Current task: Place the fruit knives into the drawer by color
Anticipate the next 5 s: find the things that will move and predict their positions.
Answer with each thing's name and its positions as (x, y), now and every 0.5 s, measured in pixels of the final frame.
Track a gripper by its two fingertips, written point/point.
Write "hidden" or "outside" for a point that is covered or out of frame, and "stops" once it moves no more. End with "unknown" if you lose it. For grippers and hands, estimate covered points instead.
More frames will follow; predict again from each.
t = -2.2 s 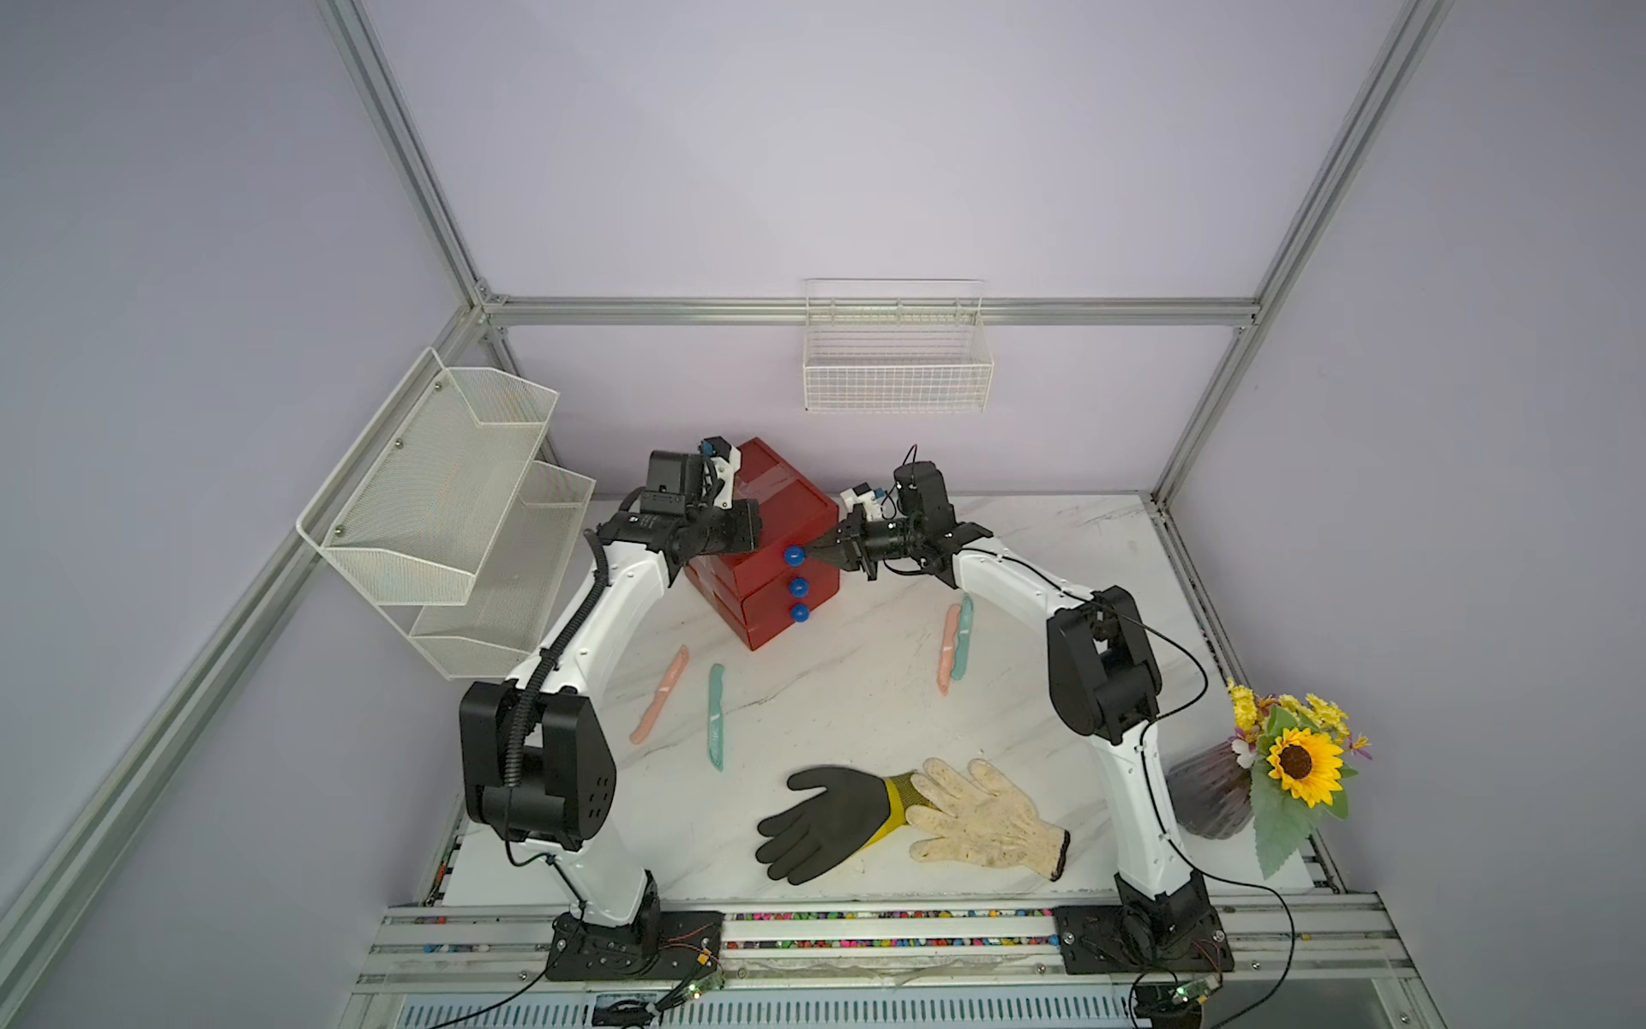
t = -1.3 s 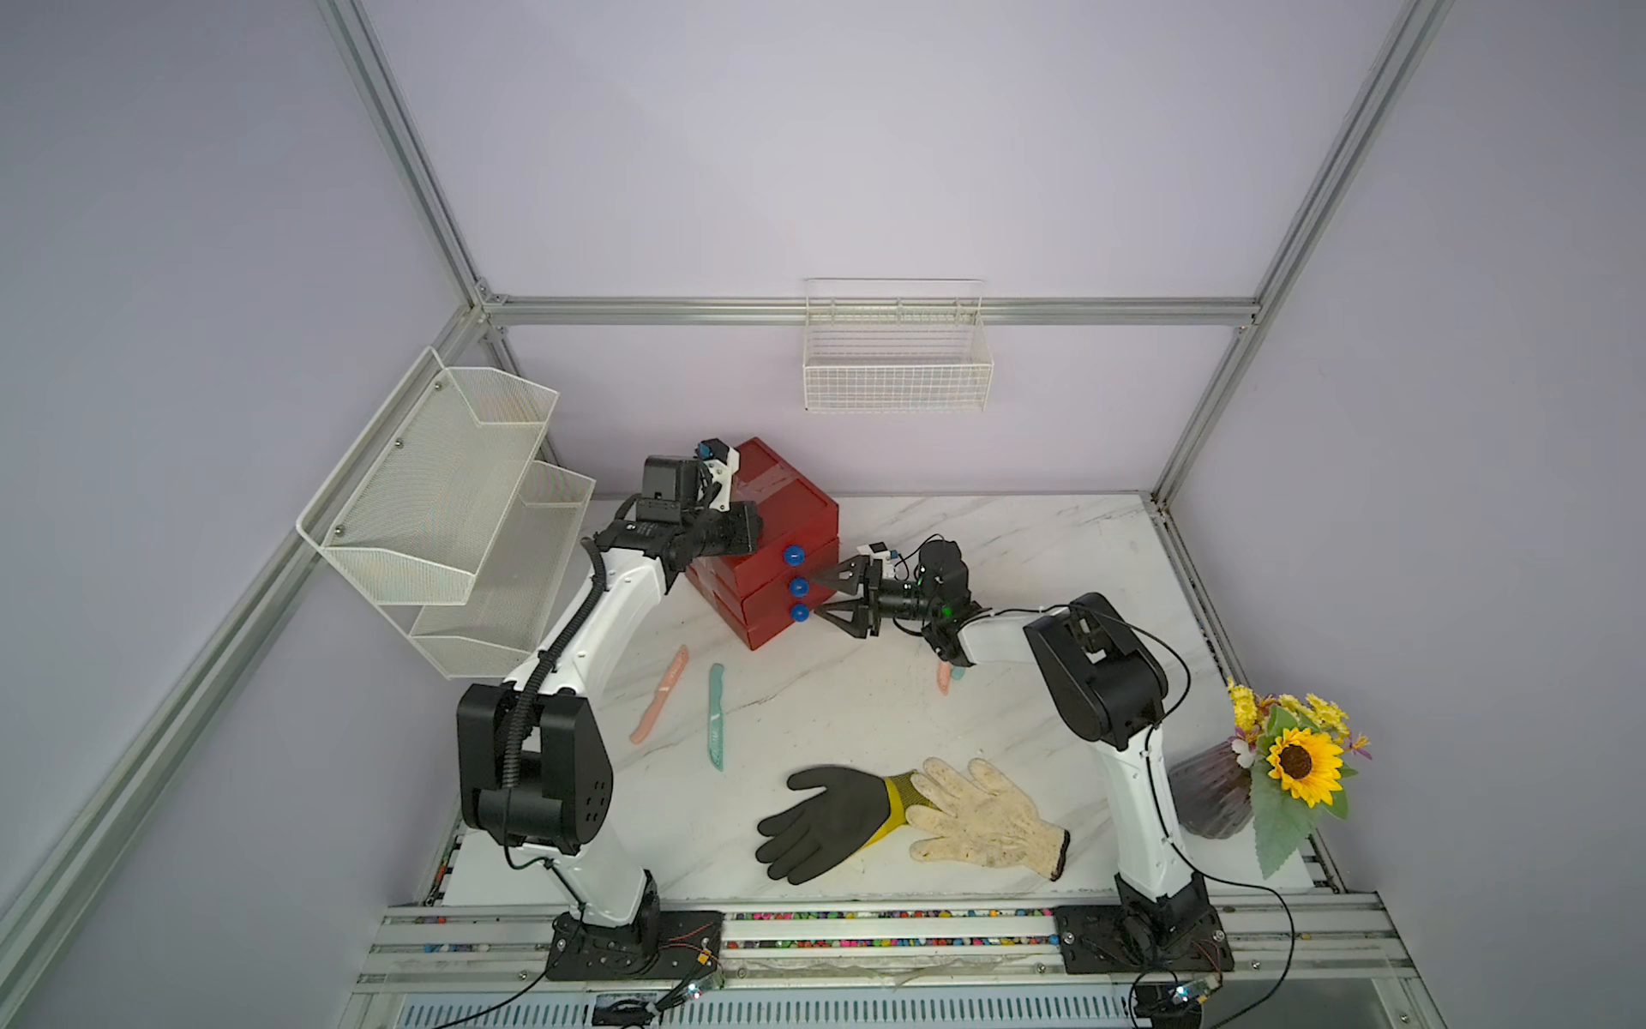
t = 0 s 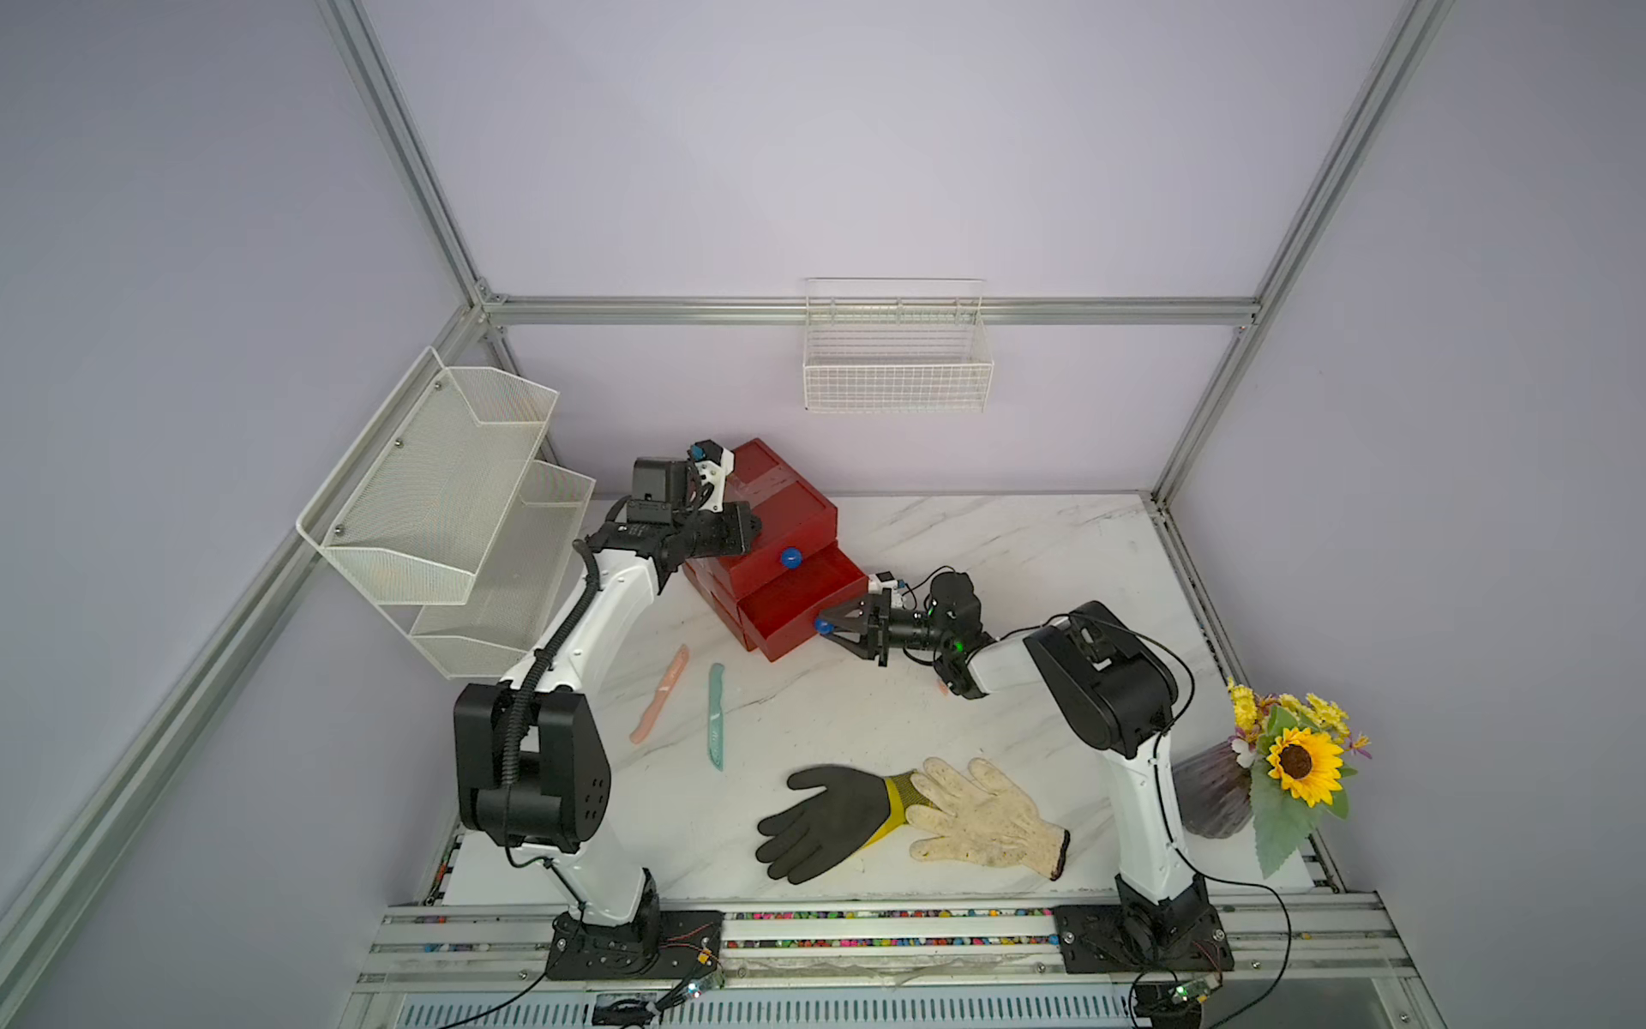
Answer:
robot's left gripper: (759, 527)/(760, 527) (758, 526)/(759, 526) (737, 523)/(763, 517) (748, 512)/(812, 514) (760, 569)/(824, 576) (762, 579)/(825, 586) (765, 578)/(828, 585) (766, 587)/(828, 593) (768, 585)/(830, 590) (777, 591)/(838, 597) (795, 600)/(854, 608)
robot's right gripper: (819, 620)/(820, 635) (830, 608)/(832, 644) (861, 547)/(874, 577) (944, 611)/(975, 629) (973, 639)/(1000, 650) (979, 635)/(1005, 646) (958, 629)/(984, 641) (961, 642)/(979, 648) stops

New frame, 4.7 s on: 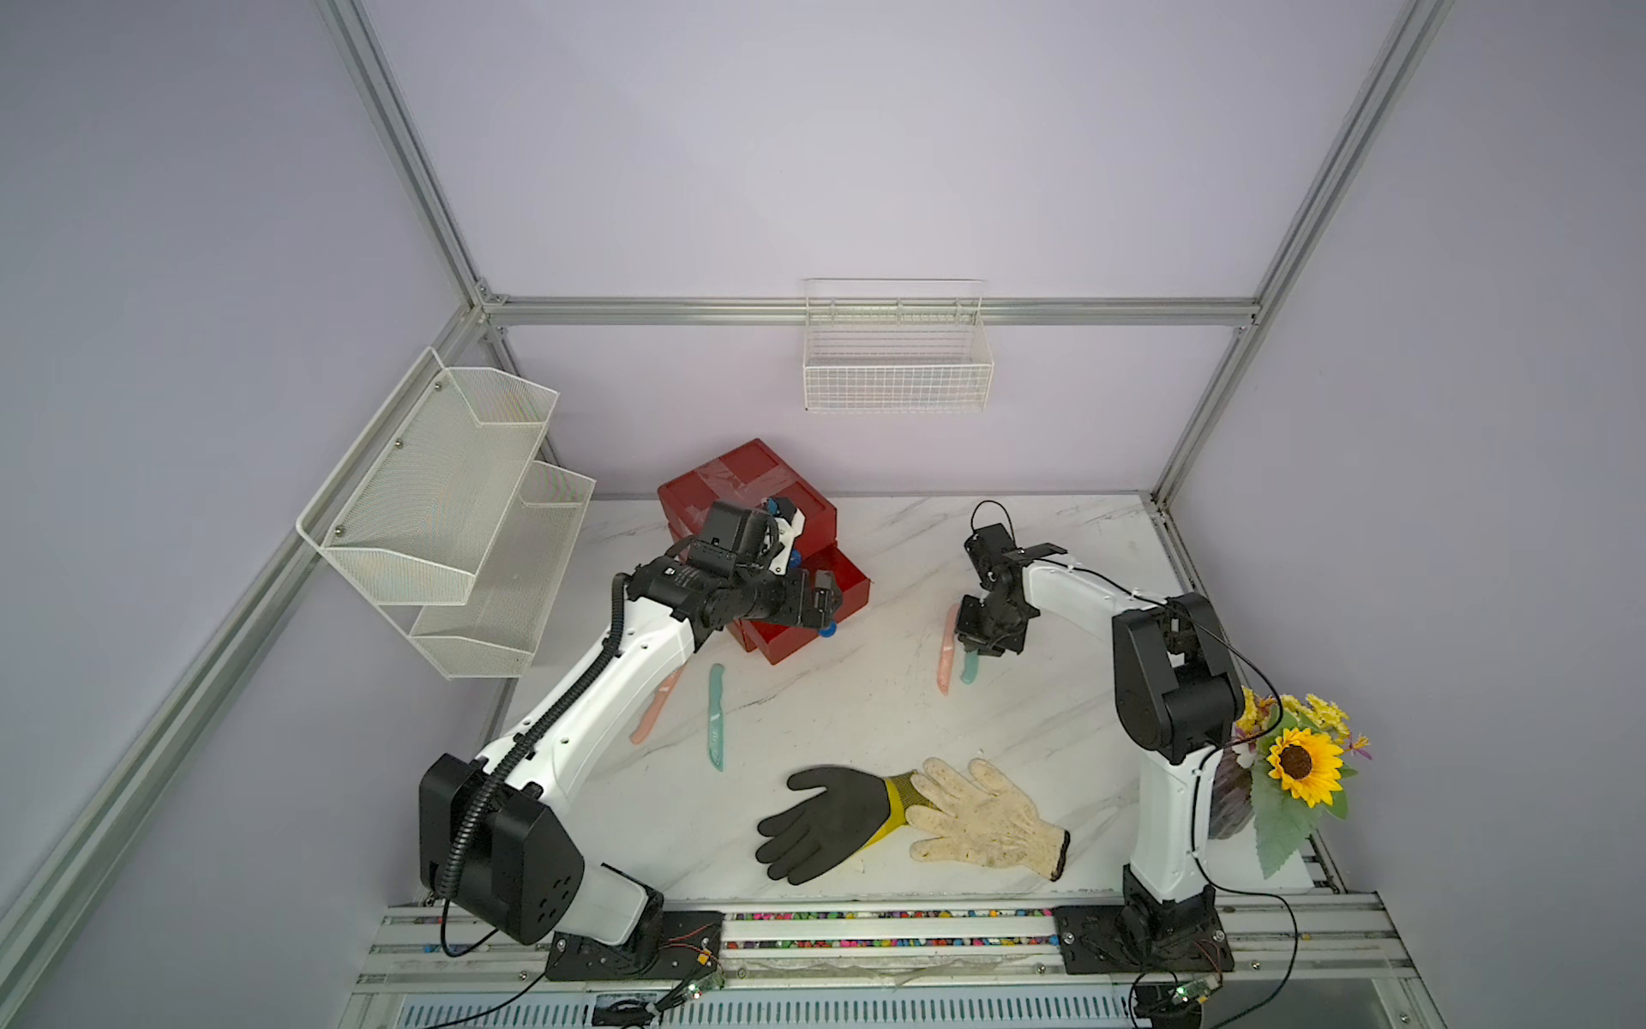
teal fruit knife: (972, 641) (979, 643) (978, 651) (977, 648) (976, 624) (969, 607) (952, 601) (928, 603) (862, 579) (799, 586) (806, 599)
robot's left gripper: (780, 592)/(840, 598) (815, 596)/(872, 603) (879, 572)/(927, 572) (888, 573)/(933, 571) (909, 579)/(948, 571) (932, 579)/(965, 569) (947, 577)/(972, 563) (952, 560)/(953, 560) (888, 500)/(890, 501) (831, 546)/(833, 548) (806, 531)/(840, 556)
robot's right gripper: (969, 647)/(979, 651) (975, 644)/(985, 647) (978, 637)/(987, 641) (970, 657)/(979, 660) (974, 630)/(983, 633) (964, 618)/(972, 621) (949, 605)/(957, 608) (939, 587)/(959, 595) (946, 577)/(991, 601) (939, 585)/(984, 610) (940, 592)/(984, 617)

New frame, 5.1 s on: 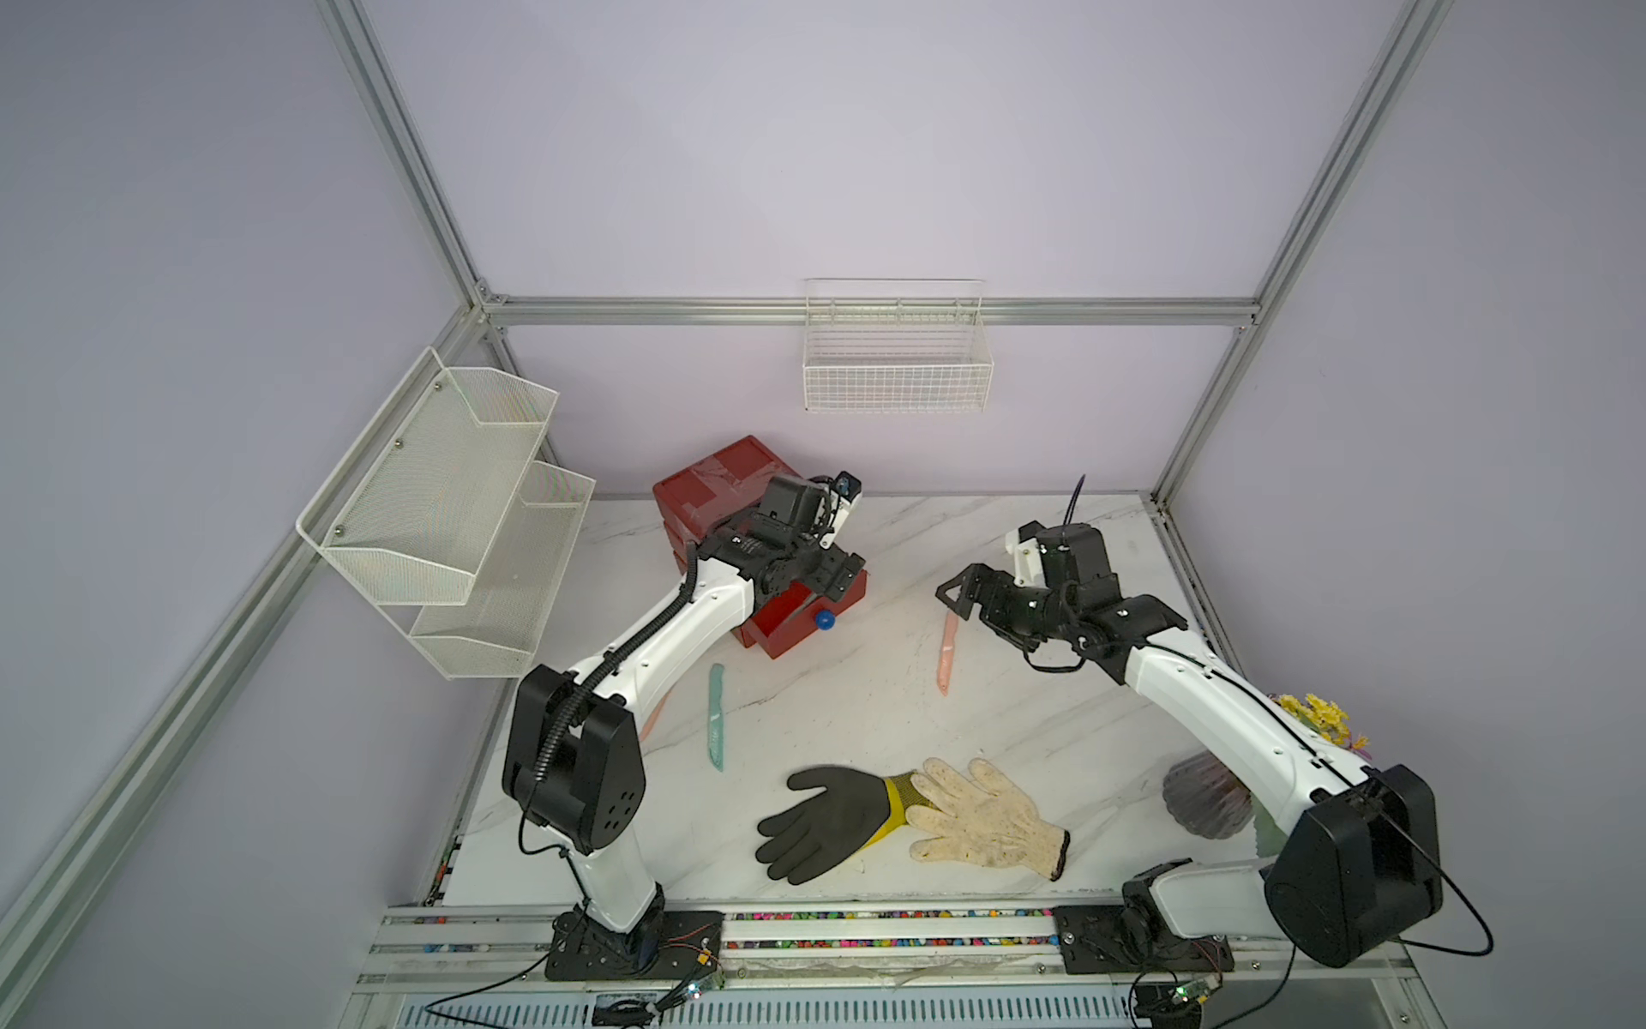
teal fruit knife: (715, 715) (715, 715) (715, 715) (715, 715) (715, 715) (715, 715) (715, 716) (716, 719) (719, 726) (727, 712) (746, 630)
robot's left gripper: (802, 527)/(852, 564) (741, 568)/(812, 586) (669, 732)/(736, 715) (694, 709)/(753, 690) (692, 714)/(742, 702) (696, 711)/(728, 704) (702, 711)/(724, 706) (712, 710)/(721, 708) (714, 719)/(722, 717) (722, 709)/(732, 707) (741, 616)/(755, 616)
robot's right gripper: (940, 591)/(983, 617) (924, 596)/(963, 618) (893, 618)/(931, 635) (888, 611)/(926, 625) (891, 613)/(930, 627) (904, 611)/(943, 627) (908, 611)/(947, 627) (909, 613)/(948, 629) (909, 616)/(947, 633) (889, 626)/(924, 642) (872, 636)/(904, 651)

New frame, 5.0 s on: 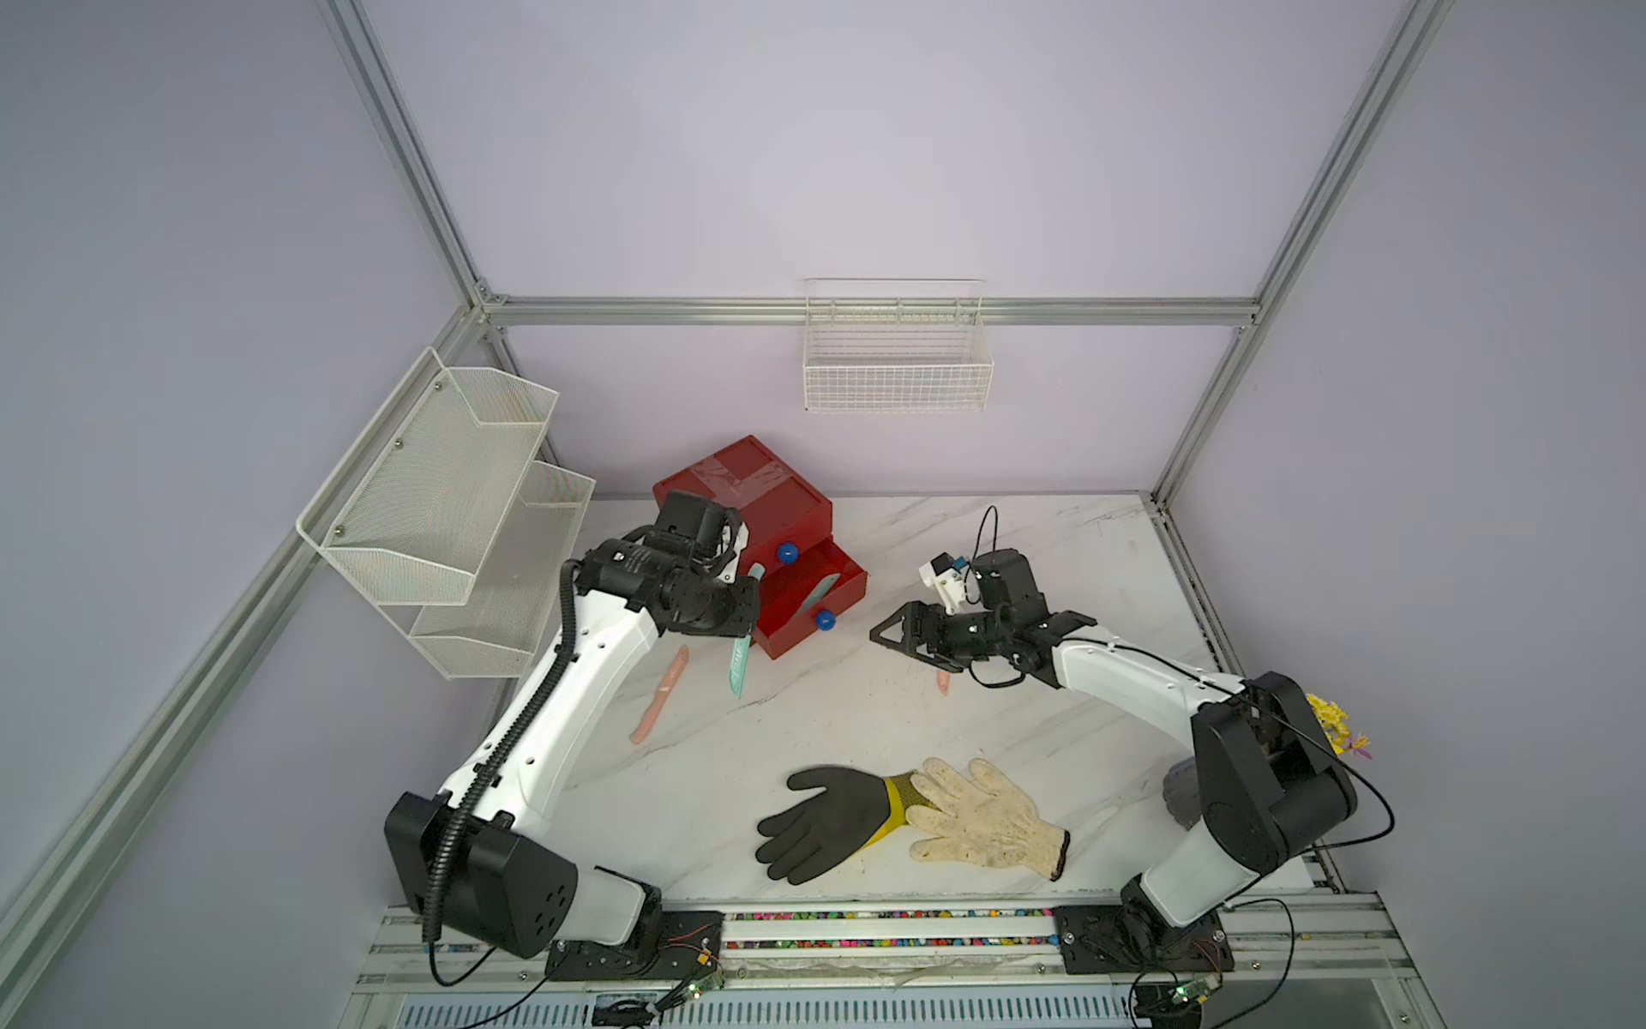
teal fruit knife: (746, 630) (774, 617) (774, 615) (774, 615) (786, 610) (808, 605) (808, 605) (808, 602) (808, 590) stops
robot's left gripper: (741, 616)/(754, 617) (772, 542)/(786, 548) (706, 563)/(773, 588) (693, 657)/(695, 657) (724, 639)/(725, 639) (743, 611)/(744, 610) (730, 662)/(783, 648) (762, 628)/(797, 607) (777, 605)/(805, 582) (790, 586)/(815, 563) (779, 445)/(785, 442)
robot's right gripper: (872, 636)/(904, 651) (887, 627)/(920, 645) (889, 625)/(921, 643) (890, 634)/(923, 652) (897, 631)/(929, 650) stops

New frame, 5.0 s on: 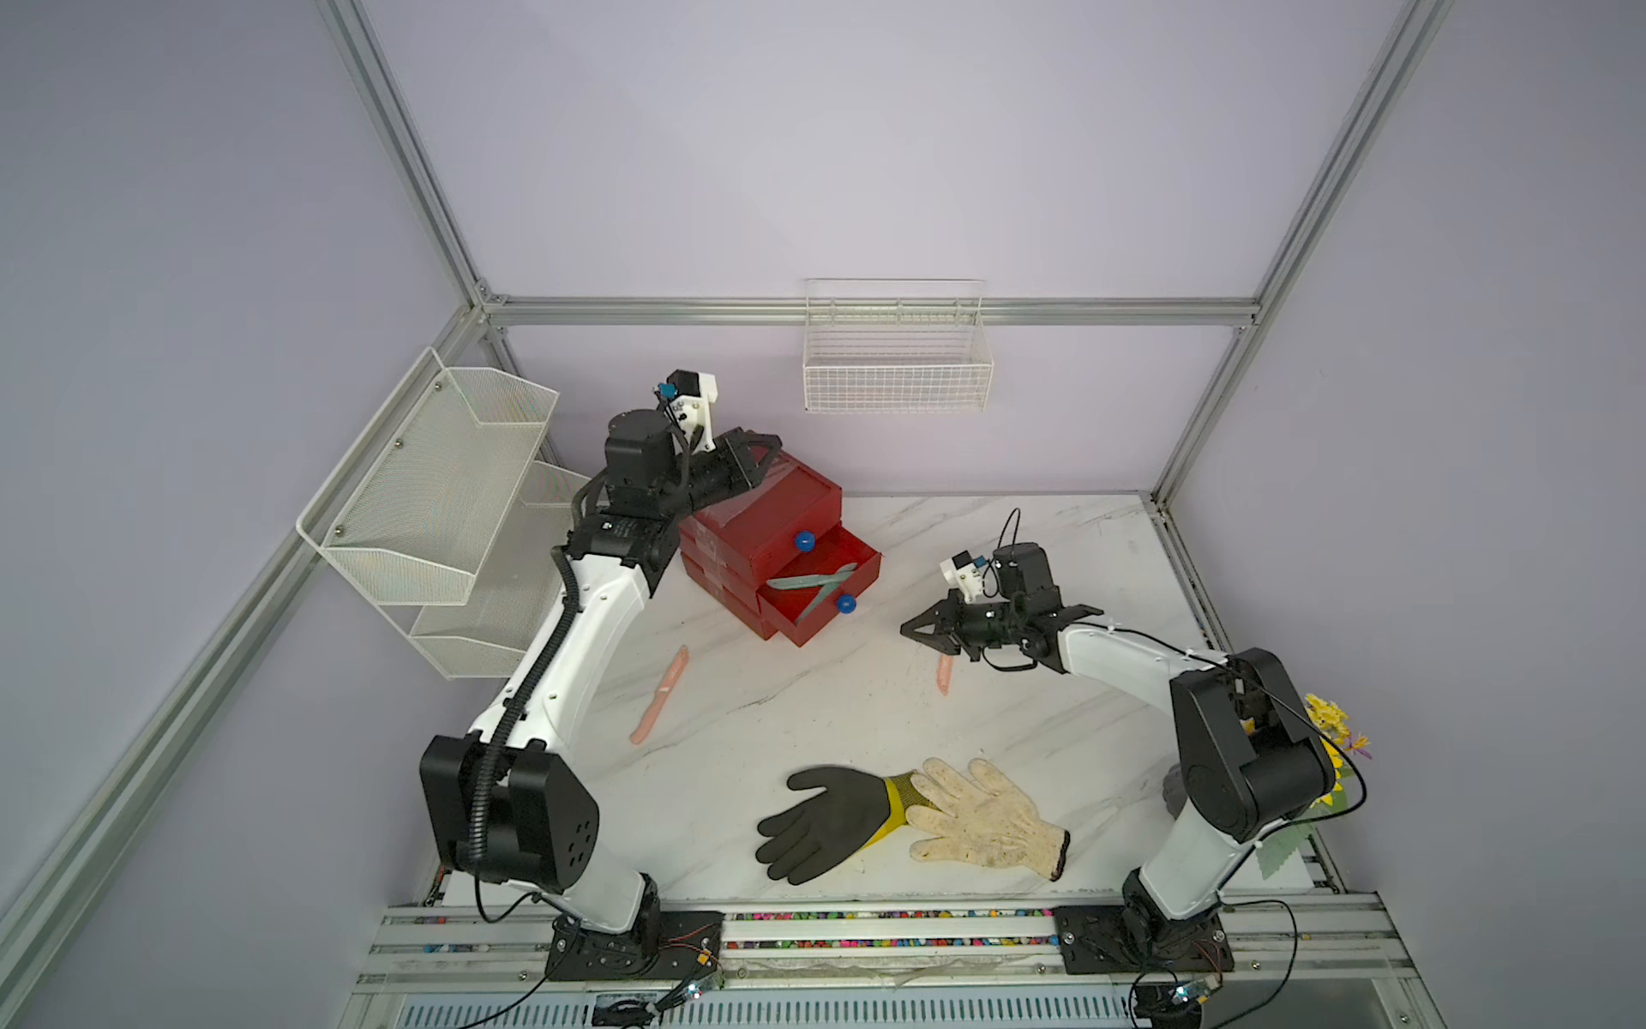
red drawer with blue knob: (813, 584) (813, 584) (795, 571) (774, 553) stops
red drawer with blue knob: hidden hidden (779, 587) (777, 584) (777, 584) (777, 584) (776, 583) (775, 582) (788, 593) (808, 612) (810, 615)
robot's left gripper: (778, 442)/(779, 441) (782, 489)/(783, 488) (781, 487)/(782, 486) (779, 484)/(779, 484) (779, 484)/(779, 483) (779, 483)/(779, 483) (779, 483)/(779, 483) (778, 480)/(778, 480) (778, 478)/(779, 478) (779, 479)/(779, 478) (781, 485)/(800, 462)
robot's right gripper: (903, 629)/(904, 630) (884, 592)/(885, 593) (827, 574)/(827, 575) (803, 553)/(804, 554) (823, 583)/(831, 614) (815, 582)/(823, 610) (798, 589)/(805, 608) (796, 586)/(800, 598) (820, 612)/(825, 625) (836, 630)/(846, 657) (867, 584)/(886, 616)

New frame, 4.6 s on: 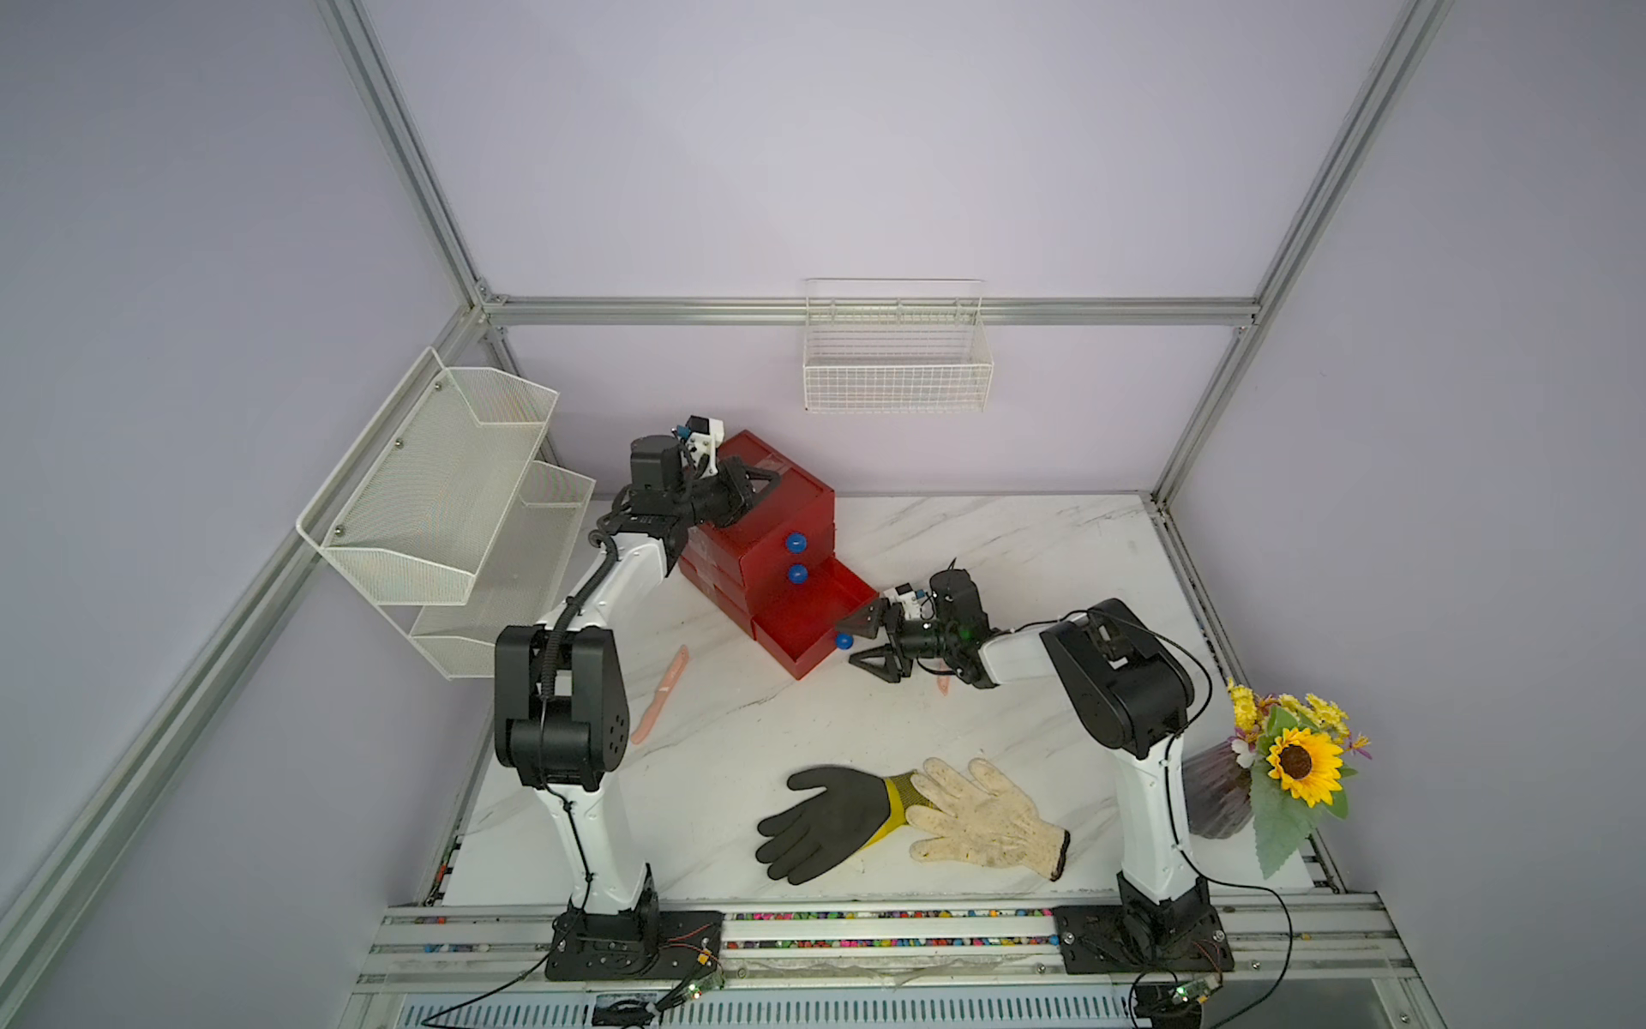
pink fruit knife: (946, 648) (946, 648) (946, 648) (946, 648) (946, 648) (941, 651) (932, 650) (895, 623) (836, 599) (808, 620) (808, 620)
robot's left gripper: (778, 479)/(779, 478) (786, 480)/(812, 452) (786, 503)/(850, 505) (752, 580)/(818, 586) (761, 591)/(825, 598) (757, 597)/(820, 602) (764, 600)/(826, 605) (760, 604)/(822, 608) (732, 600)/(797, 602) (681, 628)/(747, 618) (634, 673)/(699, 673)
robot's right gripper: (836, 627)/(849, 660) (871, 572)/(894, 602) (934, 603)/(985, 615) (942, 637)/(984, 645) (938, 634)/(963, 638) (937, 641)/(946, 642) (928, 643)/(938, 645) (896, 605)/(904, 609) (826, 580)/(833, 589) (820, 567)/(837, 592) (831, 569)/(856, 607)

